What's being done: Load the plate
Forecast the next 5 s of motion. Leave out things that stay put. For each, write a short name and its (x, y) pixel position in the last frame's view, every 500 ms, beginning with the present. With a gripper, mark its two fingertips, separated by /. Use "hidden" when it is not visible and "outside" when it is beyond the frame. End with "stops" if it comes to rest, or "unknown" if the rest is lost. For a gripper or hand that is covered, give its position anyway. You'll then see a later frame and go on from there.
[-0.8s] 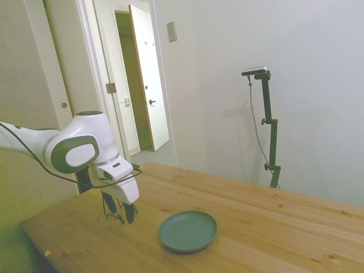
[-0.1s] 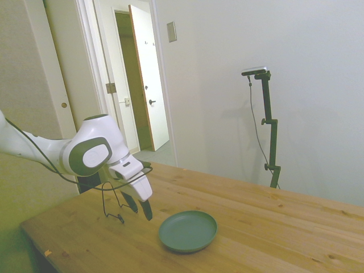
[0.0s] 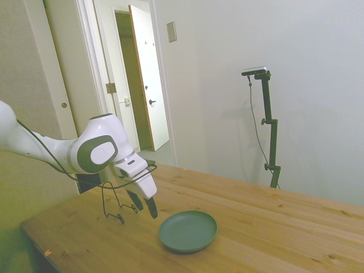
green plate: (188, 231) (188, 231) (188, 232) (189, 232) (189, 233) (190, 234) (187, 237) (177, 231) (159, 209) (141, 188) (130, 181)
gripper: (154, 215)/(142, 208) (173, 215)/(161, 212) (176, 223)/(165, 220) (177, 226)/(167, 223) (174, 227)/(167, 224) (172, 225)/(169, 224) (171, 223)/(171, 223) (166, 215)/(166, 215) (154, 189)/(154, 189) (138, 163)/(138, 163) (120, 149)/(120, 149)

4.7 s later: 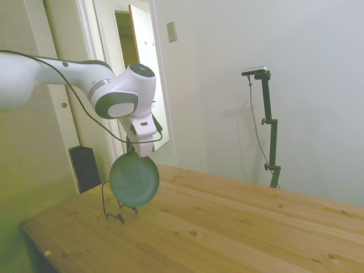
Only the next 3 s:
green plate: (134, 179) (127, 182) (119, 185) (111, 188) (112, 190) stops
gripper: (131, 154)/(131, 154) (114, 152)/(114, 152) (109, 158)/(109, 158) (108, 164)/(108, 164) (108, 168)/(108, 168) (109, 168)/(109, 168) (112, 169)/(109, 160)

